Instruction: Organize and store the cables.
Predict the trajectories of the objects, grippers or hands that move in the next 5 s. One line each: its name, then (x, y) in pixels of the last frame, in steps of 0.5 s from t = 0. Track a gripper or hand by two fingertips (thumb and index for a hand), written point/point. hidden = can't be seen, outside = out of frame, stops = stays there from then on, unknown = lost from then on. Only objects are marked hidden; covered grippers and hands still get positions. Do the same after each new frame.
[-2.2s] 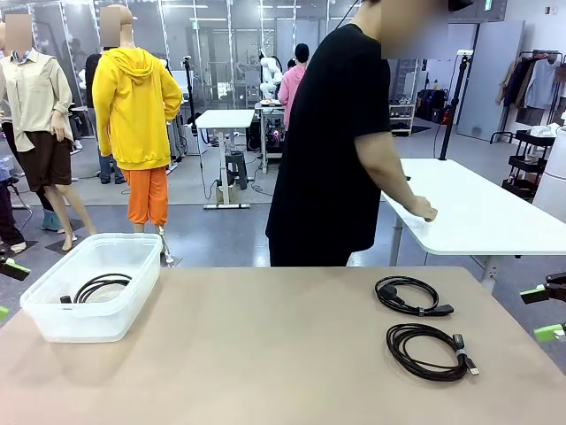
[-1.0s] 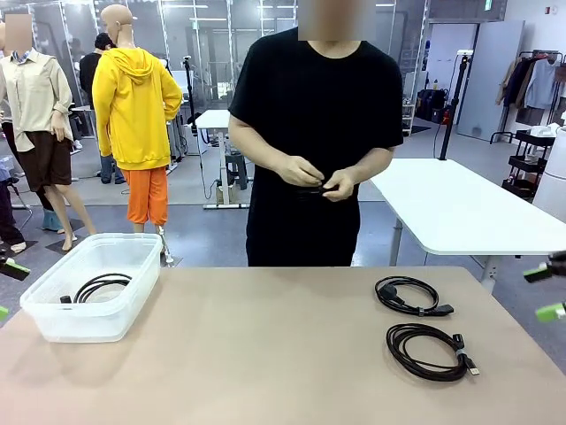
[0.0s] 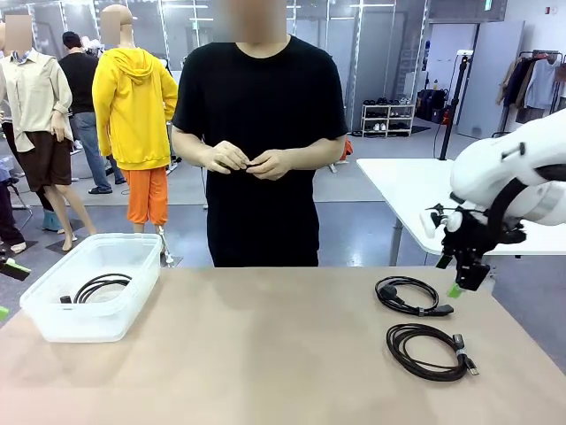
coiled black power cord: (412, 297) (412, 297) (412, 297) (412, 297) (412, 297) (413, 295) (406, 274) (409, 267) (408, 267) (385, 271) (324, 291)
small coiled black USB cable: (244, 166) (243, 169) (263, 166) (276, 160) (287, 152) (288, 153) (279, 154) (279, 155) (281, 151) (286, 156) (289, 157)
hand on the left: (243, 163)/(249, 164) (242, 166)/(248, 167) (258, 163)/(263, 167) (272, 157)/(277, 161) (285, 147)/(288, 151) (285, 148)/(289, 152) (276, 147)/(280, 151) (275, 148)/(279, 151) (279, 143)/(282, 147) (283, 149)/(286, 152) (287, 153)/(289, 157)
hand on the right: (250, 163)/(247, 170) (249, 164)/(247, 169) (263, 162)/(265, 169) (275, 157)/(277, 164) (289, 145)/(288, 151) (291, 148)/(289, 153) (283, 150)/(279, 155) (281, 149)/(278, 156) (283, 145)/(280, 151) (288, 149)/(286, 155) (291, 151)/(290, 158)
robot's right gripper: (440, 270)/(450, 296) (420, 284)/(427, 309) (417, 300)/(425, 324) (418, 305)/(425, 326) (419, 305)/(423, 320) (418, 311)/(420, 315) (411, 283)/(412, 288) (414, 276)/(415, 281) (413, 276)/(414, 281) (390, 276)/(391, 281) (329, 302)/(331, 308)

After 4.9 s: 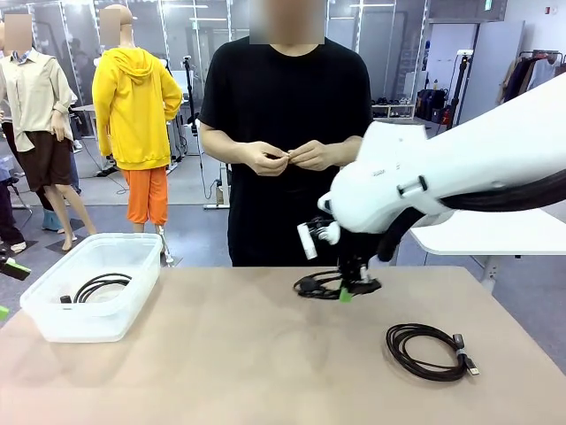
coiled black power cord: (335, 285) (280, 315) (274, 333) (271, 344) stops
small coiled black USB cable: (288, 158) (291, 153) (290, 152) (290, 152) (288, 158) (284, 166) (279, 175) (270, 195) (281, 203) (317, 219) (353, 244)
hand on the left: (287, 155)/(288, 159) (287, 146)/(291, 149) (287, 147)/(291, 150) (287, 148)/(291, 153) (285, 153)/(287, 161) (278, 162)/(278, 171) (272, 170)/(269, 182) (265, 194)/(260, 205) (275, 200)/(271, 210) (291, 222)/(289, 232) (274, 243)/(268, 254)
hand on the right: (290, 152)/(289, 159) (294, 148)/(291, 153) (292, 145)/(291, 151) (291, 145)/(291, 151) (292, 152)/(291, 157) (292, 161)/(289, 167) (293, 171)/(288, 178) (283, 196)/(280, 202) (293, 200)/(292, 208) (327, 214)/(335, 224) (361, 235)/(367, 242)
robot's left gripper: (2, 318)/(23, 279) (2, 318)/(24, 279) (2, 318)/(24, 279) (2, 318)/(24, 279) (2, 318)/(23, 279) (29, 315)/(52, 274) (114, 328)/(132, 287) (180, 355)/(193, 311) (174, 347)/(187, 304) (222, 350)/(226, 307) (264, 359)/(260, 319)
robot's right gripper: (342, 294)/(344, 299) (287, 325)/(288, 331) (275, 345)/(278, 361) (275, 342)/(279, 364) (290, 307)/(291, 337) (346, 273)/(344, 299) (395, 274)/(398, 307) (412, 285)/(418, 321) (409, 285)/(416, 322) (459, 286)/(471, 321) (509, 284)/(523, 318)

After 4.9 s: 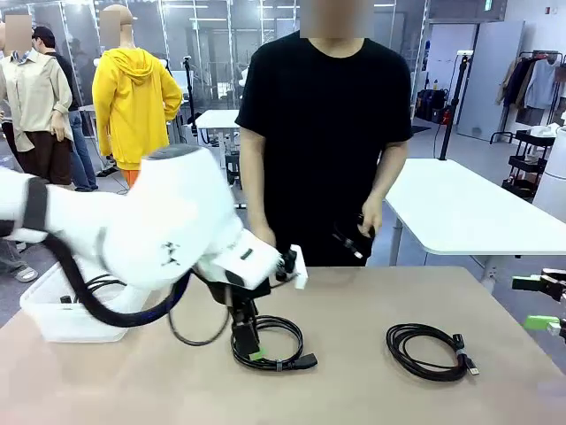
coiled black power cord: (271, 344) (271, 344) (271, 344) (271, 344) (272, 343) (271, 336) (262, 318) (244, 298) (214, 274) (184, 251) (135, 234)
small coiled black USB cable: (353, 236) (355, 274) (347, 298) (341, 304) stops
hand on the left: (274, 243)/(269, 254) (272, 240)/(267, 253) (271, 238)/(266, 252) (274, 235)/(269, 249) (253, 237)/(248, 252) (218, 243)/(214, 256) (205, 241)/(201, 253) (205, 241)/(202, 253) (228, 244)/(225, 256) (251, 248)/(247, 259) (261, 251)/(258, 261)
hand on the right: (363, 229)/(369, 236) (351, 258)/(362, 264) (348, 277)/(357, 283) (339, 279)/(361, 291) (334, 270)/(354, 280) (336, 257)/(340, 263) (329, 245)/(334, 252) (330, 240)/(335, 248) (343, 246)/(347, 254) (356, 252)/(359, 259) (358, 258)/(362, 264)
robot's left gripper: (259, 356)/(256, 316) (275, 363)/(271, 325) (278, 381)/(274, 344) (280, 379)/(277, 351) (282, 374)/(280, 360) (282, 366)/(281, 359) (272, 337)/(272, 330) (251, 326)/(253, 319) (251, 331)/(253, 324) (219, 293)/(223, 286) (121, 249)/(127, 242)

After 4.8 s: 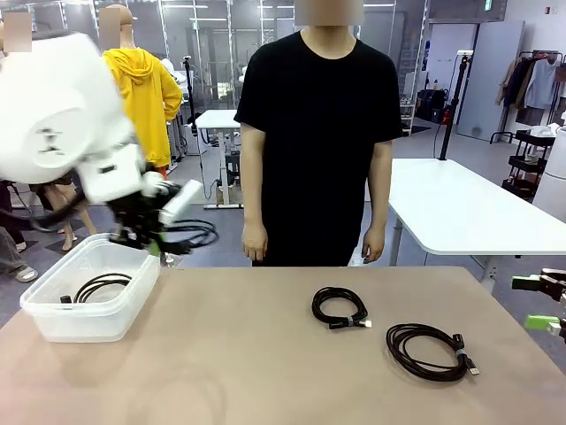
coiled black power cord: (165, 236) (90, 231) (76, 234) (79, 238) (93, 256) (104, 273) (111, 283) stops
hand on the left: (264, 251)/(261, 260) (256, 252)/(254, 261) (213, 258)/(209, 266) (194, 260)/(188, 267) (224, 260)/(219, 267) stops
hand on the right: (363, 255)/(366, 262) (350, 262)/(356, 267) (307, 262)/(312, 267) (287, 262)/(292, 268) (311, 261)/(317, 267) stops
robot's left gripper: (157, 254)/(162, 248) (81, 249)/(87, 242) (68, 252)/(74, 246) (68, 255)/(74, 248) (83, 273)/(88, 268) (92, 295)/(105, 277) (82, 289)/(99, 266) (76, 288)/(96, 261) (77, 288)/(96, 261) (77, 288)/(96, 261) (79, 277)/(98, 250)

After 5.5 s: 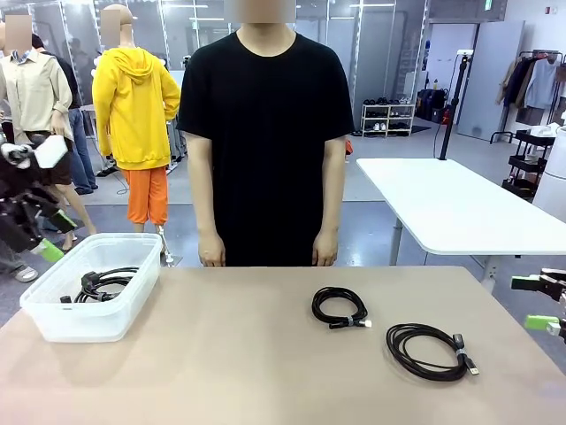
robot's left gripper: (54, 261)/(68, 233) (38, 274)/(39, 242) stops
robot's right gripper: (509, 284)/(523, 319) (509, 284)/(523, 319) (509, 284)/(523, 319) (484, 272)/(499, 309) (395, 266)/(415, 305) (357, 293)/(377, 328) (350, 299)/(367, 330) (346, 297)/(361, 327) (345, 313)/(352, 329) (349, 320)/(353, 328) (347, 318)/(350, 323)

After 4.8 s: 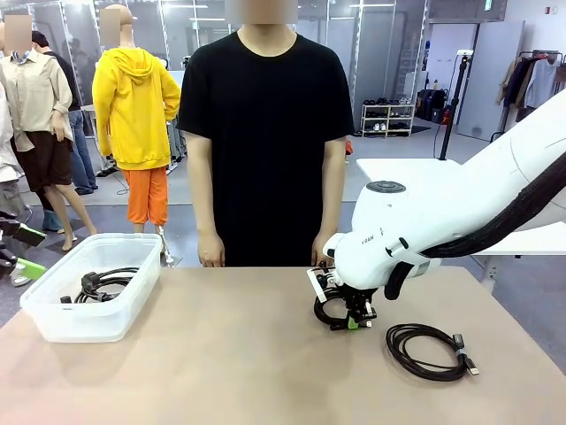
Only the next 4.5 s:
small coiled black USB cable: (342, 309) (326, 293) (291, 309) (261, 338) (259, 350) (260, 355) (260, 359) stops
robot's left gripper: (38, 275)/(40, 243) (38, 275)/(40, 243) (38, 275)/(40, 243) (38, 275)/(40, 243) (37, 275)/(39, 243) (37, 276)/(39, 243) (37, 276)/(39, 243) (37, 276)/(39, 243) (59, 280)/(62, 246) (153, 318)/(152, 279)
robot's right gripper: (349, 321)/(352, 326) (337, 304)/(339, 309) (292, 323)/(292, 329) (260, 358)/(260, 365) (259, 352)/(257, 380) (263, 338)/(258, 371) (318, 291)/(311, 324) (401, 288)/(406, 320) (475, 282)/(486, 315) (495, 308)/(512, 342)

